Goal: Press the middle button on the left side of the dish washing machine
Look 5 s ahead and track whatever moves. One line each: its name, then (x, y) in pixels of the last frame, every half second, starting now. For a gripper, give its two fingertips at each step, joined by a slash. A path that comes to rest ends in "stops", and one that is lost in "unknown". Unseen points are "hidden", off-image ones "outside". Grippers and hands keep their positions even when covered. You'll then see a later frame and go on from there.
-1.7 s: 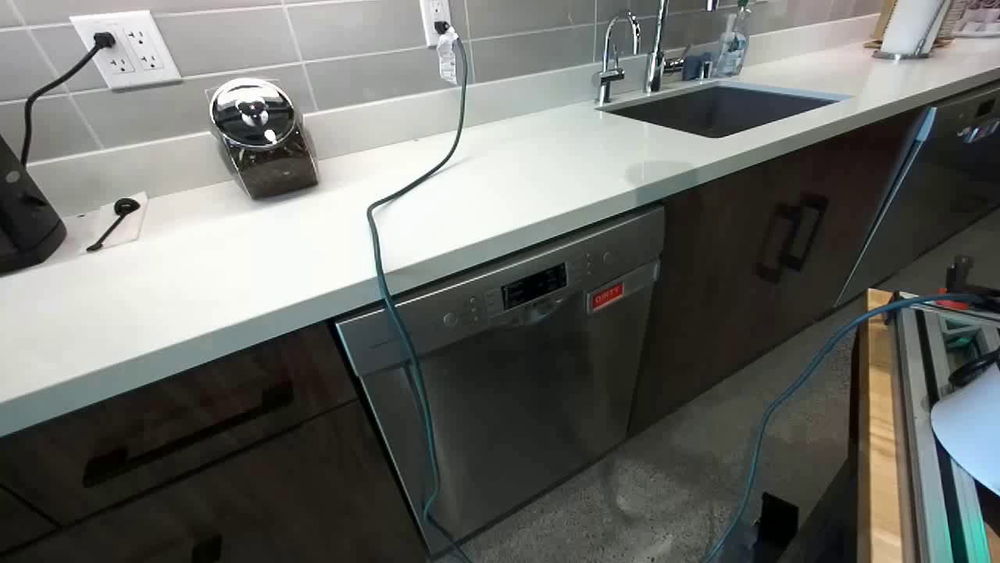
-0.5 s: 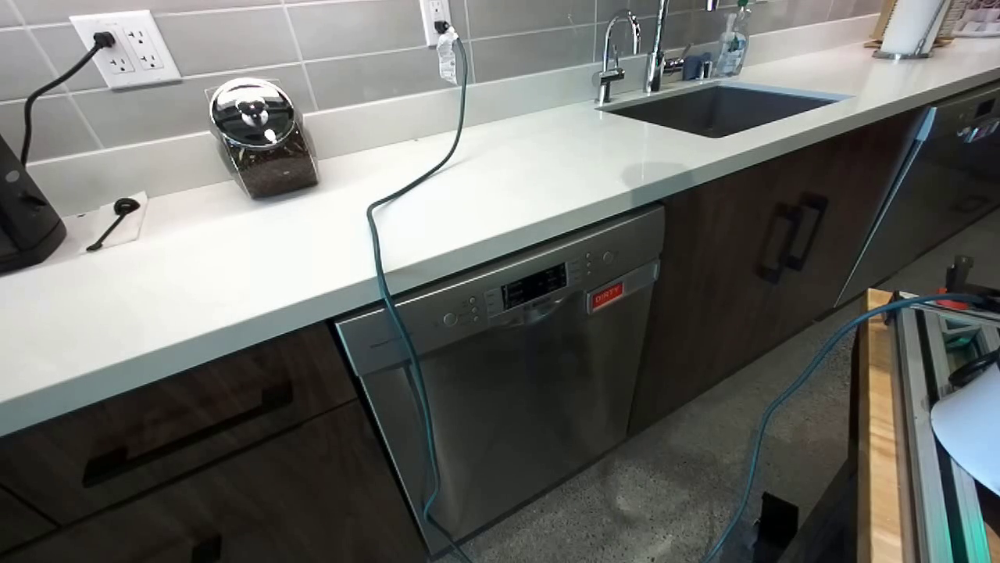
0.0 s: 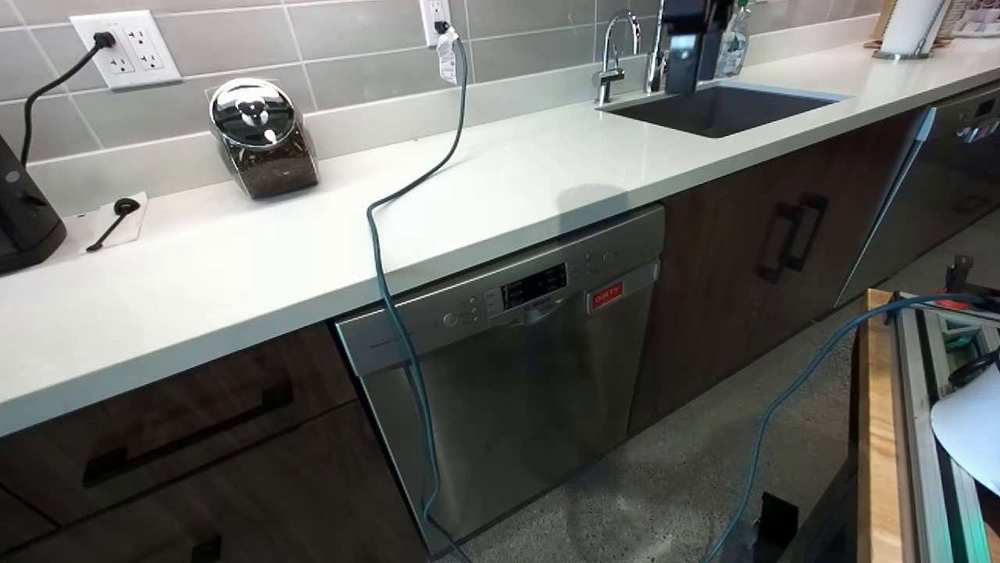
gripper: (701, 78)/(682, 92) (630, 216)/(617, 250) (583, 286)/(557, 330) (580, 293)/(554, 337) (554, 304)/(523, 346) (541, 316)/(508, 358) (532, 306)/(495, 342) (509, 314)/(478, 342) (488, 320)/(479, 328) (483, 318)/(482, 318) (479, 318)/(479, 319)

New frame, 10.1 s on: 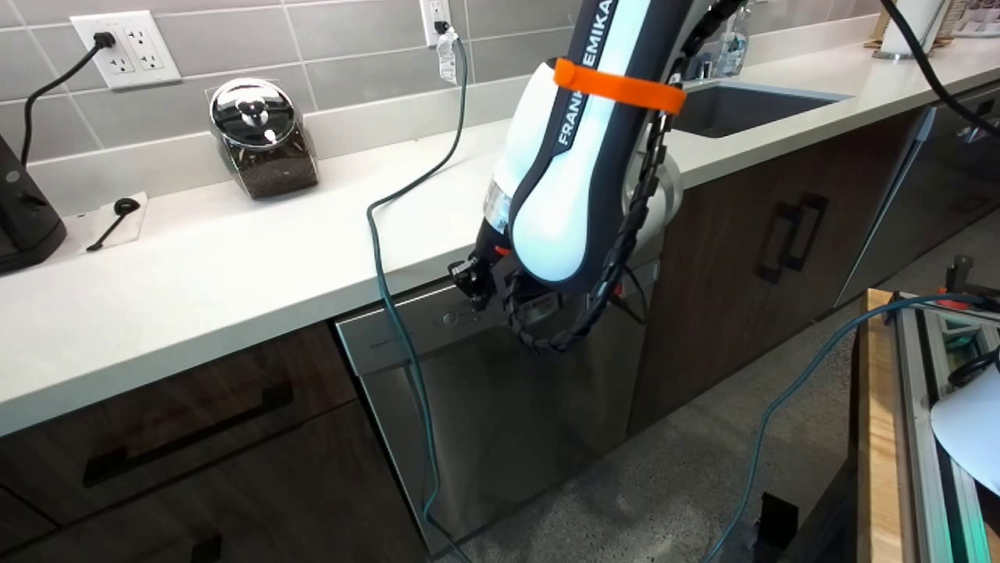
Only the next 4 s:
gripper: (478, 306)/(478, 306) (478, 306)/(477, 306) (477, 306)/(477, 306) (479, 306)/(478, 306) (496, 304)/(495, 304) (518, 297)/(510, 301) (533, 287)/(505, 308) (538, 283)/(505, 312) (550, 279)/(519, 311)

